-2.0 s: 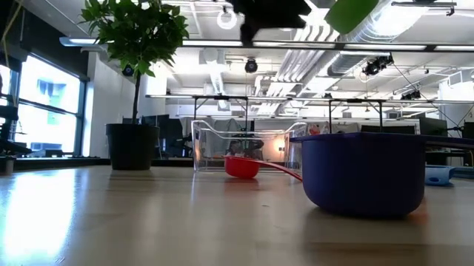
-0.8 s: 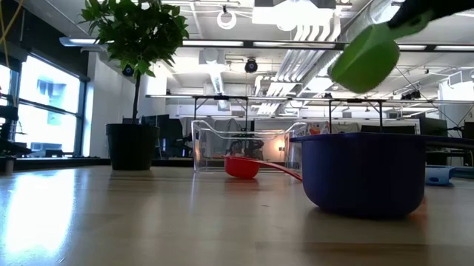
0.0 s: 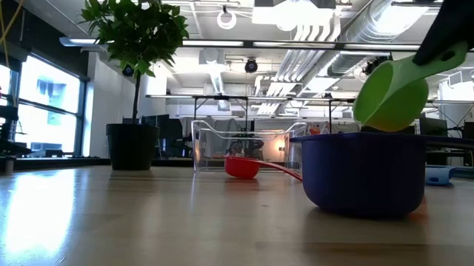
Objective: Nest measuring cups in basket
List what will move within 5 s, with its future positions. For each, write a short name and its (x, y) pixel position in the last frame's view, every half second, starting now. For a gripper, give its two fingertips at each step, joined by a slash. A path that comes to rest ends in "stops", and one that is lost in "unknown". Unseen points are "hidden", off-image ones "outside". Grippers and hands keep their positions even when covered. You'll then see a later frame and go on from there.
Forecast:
small green measuring cup: (398, 89) (370, 84) (376, 101) (382, 110) (387, 118) (389, 131) (390, 145) hidden hidden hidden hidden
robot's right gripper: (412, 65)/(412, 65) (381, 57)/(381, 57) (385, 80)/(385, 80) (390, 86)/(390, 86) (382, 86)/(395, 96) (381, 84)/(396, 96) (387, 88)/(404, 101) (379, 37)/(392, 50) outside/(351, 6) (353, 4)/(358, 18) (386, 71)/(392, 81)

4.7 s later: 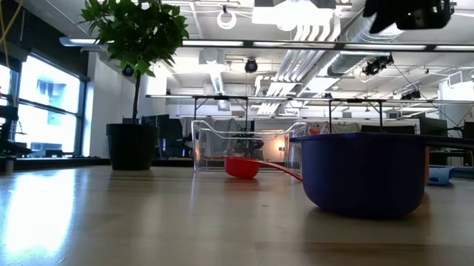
orange measuring cup: (391, 168) (391, 168) (391, 168) (390, 168) (390, 168) (390, 168) (390, 168) (390, 168) (390, 168) (390, 168) (406, 168)
robot's right gripper: (368, 23)/(373, 36) (402, 94)/(409, 103) (431, 133)/(442, 138) (427, 162)/(442, 164) (386, 158)/(401, 161) (392, 123)/(404, 128) (397, 108)/(399, 112) (406, 110)/(397, 114) (408, 111)/(394, 114) (412, 132)/(397, 133) (412, 153)/(401, 152)

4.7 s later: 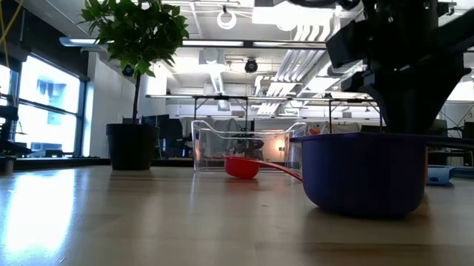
small green measuring cup: hidden hidden (461, 149) (465, 149) (473, 149) stops
large green measuring cup: hidden hidden (459, 157) (464, 157) (472, 157) stops
orange measuring cup: (390, 168) (417, 168) (444, 169) (461, 169) (472, 169) stops
robot's right gripper: (413, 145)/(399, 145) (410, 152)/(409, 152) (473, 150)/(472, 150) outside outside outside outside outside outside outside outside

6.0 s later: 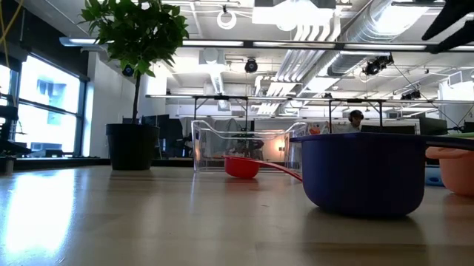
small green measuring cup: (473, 149) (473, 149) (473, 149) (473, 149) (473, 149) (473, 149) (468, 143) (464, 138) (457, 133) (452, 99) (449, 58)
large green measuring cup: (473, 157) (473, 157) (473, 157) (473, 157) (473, 157) (473, 157) (470, 152) (467, 148) (456, 141) (450, 107) (446, 66)
orange measuring cup: (473, 168) (473, 168) (473, 168) (473, 168) (473, 168) (471, 168) (462, 168) (458, 167) stops
robot's right gripper: (425, 40)/(432, 52) (437, 39)/(443, 54) outside outside outside outside outside outside outside outside (470, 21)/(470, 21)

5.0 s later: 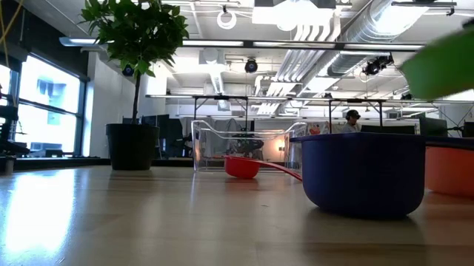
small green measuring cup: (449, 58) (433, 15) hidden hidden hidden hidden hidden hidden hidden hidden hidden
large green measuring cup: (446, 66) (421, 19) (393, 0) (385, 0) (383, 0) stops
robot's left gripper: outside (253, 6)/outside (281, 51)/(284, 45) (315, 59)/(320, 51) (343, 87)/(349, 80) (371, 127)/(378, 120) (368, 144)/(376, 139) (374, 158)/(383, 152) (395, 178)/(405, 172) (423, 130)/(434, 120) (397, 147)/(407, 141)
robot's right gripper: (470, 21)/(470, 21) outside outside outside outside stops

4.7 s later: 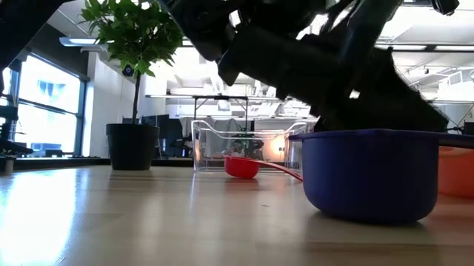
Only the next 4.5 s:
small green measuring cup: hidden hidden hidden hidden hidden hidden hidden (449, 54) (450, 59) (455, 40)
large green measuring cup: (381, 0) (381, 0) (381, 0) (382, 0) (395, 0) (423, 6) (437, 38) (447, 67) (447, 74) (451, 56)
robot's left gripper: (424, 134)/(436, 125) (397, 147)/(407, 140) (415, 139)/(428, 131) (388, 69)/(395, 59) outside outside outside stops
robot's right gripper: outside outside outside outside outside outside (437, 7)/(437, 7) (459, 26)/(459, 26) (466, 26)/(466, 26) outside

